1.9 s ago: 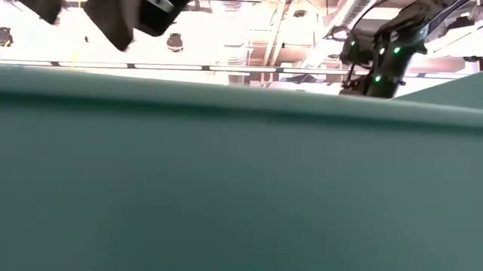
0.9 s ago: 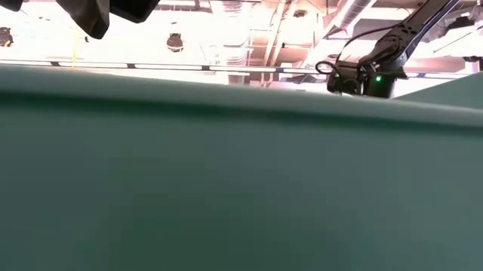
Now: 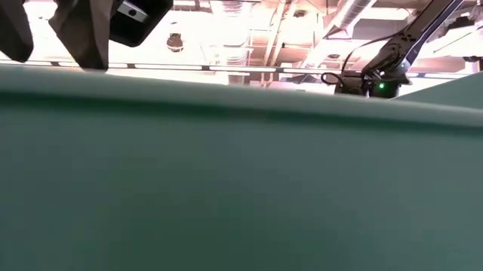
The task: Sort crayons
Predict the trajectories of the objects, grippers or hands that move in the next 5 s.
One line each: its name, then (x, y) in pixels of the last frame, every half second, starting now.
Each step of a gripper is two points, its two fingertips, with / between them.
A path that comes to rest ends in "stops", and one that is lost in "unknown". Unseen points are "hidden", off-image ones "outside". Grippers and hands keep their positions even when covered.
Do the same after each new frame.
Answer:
teal striped marker: hidden hidden hidden hidden (329, 65) (304, 37) (300, 22) (309, 14) hidden hidden hidden
robot's left gripper: (101, 67)/(38, 51) (104, 62)/(41, 46) (99, 71)/(37, 57) (44, 116)/outside outside outside outside outside outside outside outside
robot's right gripper: (363, 178)/(371, 177) (363, 185)/(369, 184) (366, 184)/(366, 184) (344, 157)/(344, 157) (333, 55)/(333, 55) (318, 49)/(318, 49) (301, 66)/(300, 66) (320, 62)/(316, 65) (332, 48)/(305, 75) (332, 47)/(304, 74) outside

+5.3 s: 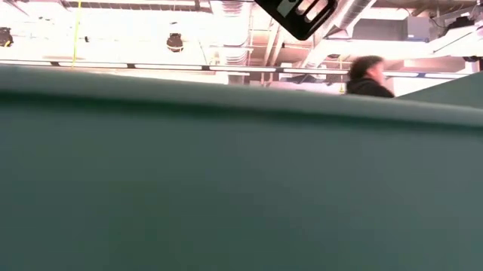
robot's left gripper: outside outside outside outside outside outside outside outside (159, 101)/(159, 101) (228, 94)/(228, 94) (246, 104)/(246, 104)
robot's right gripper: outside outside outside/(356, 2) outside/(359, 8) outside/(363, 13) outside/(373, 11) (441, 18)/(398, 48) (481, 101)/(442, 115) (406, 114)/(392, 117) (399, 119)/(385, 120) (369, 106)/(357, 108)

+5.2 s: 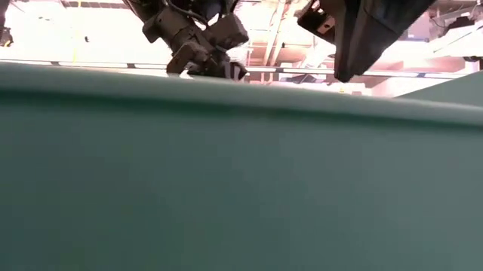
robot's left gripper: (247, 111)/(247, 111) (241, 136)/(241, 136) (241, 136)/(241, 136) (241, 137)/(241, 137) (240, 139)/(240, 139) (241, 145)/(237, 146) (240, 108)/(230, 102) (175, 36)/(158, 33) outside outside outside
robot's right gripper: (349, 92)/(338, 96) (300, 51)/(292, 59) (283, 32)/(275, 42) (279, 28)/(272, 39) stops

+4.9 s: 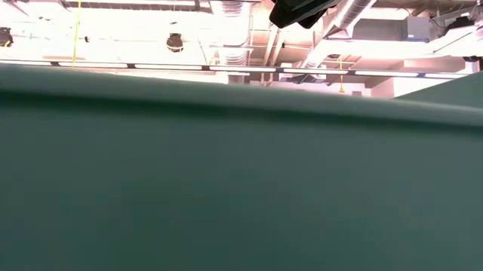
robot's left gripper: outside outside outside outside outside (84, 33)/(60, 40) (132, 71)/(115, 82) (181, 89)/(171, 102) (223, 107)/(212, 115) (238, 129)/(218, 130) (236, 129)/(214, 131)
robot's right gripper: (280, 28)/(272, 39) outside outside (235, 71)/(236, 74) (259, 87)/(260, 87) (300, 92)/(304, 91) (327, 130)/(333, 129) (357, 150)/(361, 149) (382, 154)/(385, 154) (400, 163)/(397, 162) (401, 173)/(397, 171)

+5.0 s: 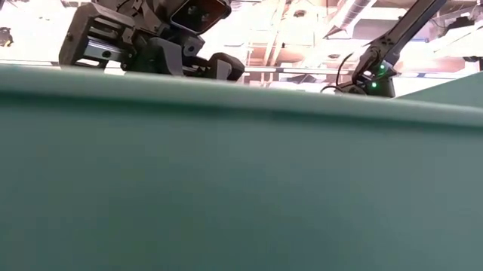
green striped crayon: hidden hidden hidden hidden hidden (332, 70) hidden hidden (328, 6) (339, 9) (340, 12)
robot's left gripper: (236, 129)/(214, 131) (237, 128)/(215, 130) (235, 130)/(213, 131) (235, 130)/(213, 131) (215, 147)/(192, 152) (158, 115)/(136, 114) (13, 79)/outside outside outside outside outside
robot's right gripper: (401, 173)/(397, 171) (396, 179)/(393, 176) (397, 182)/(395, 181) (408, 178)/(408, 178) (389, 152)/(389, 152) (328, 90)/(327, 90) outside outside outside outside outside

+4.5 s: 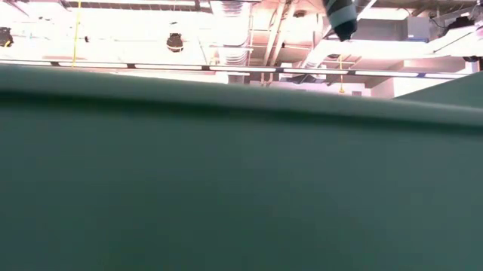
robot's left gripper: outside outside outside outside (3, 28)/(3, 28) outside outside outside outside outside outside
robot's right gripper: outside outside outside outside (274, 91)/(255, 94) (237, 32)/(231, 34) outside outside outside outside (342, 104)/(342, 104)

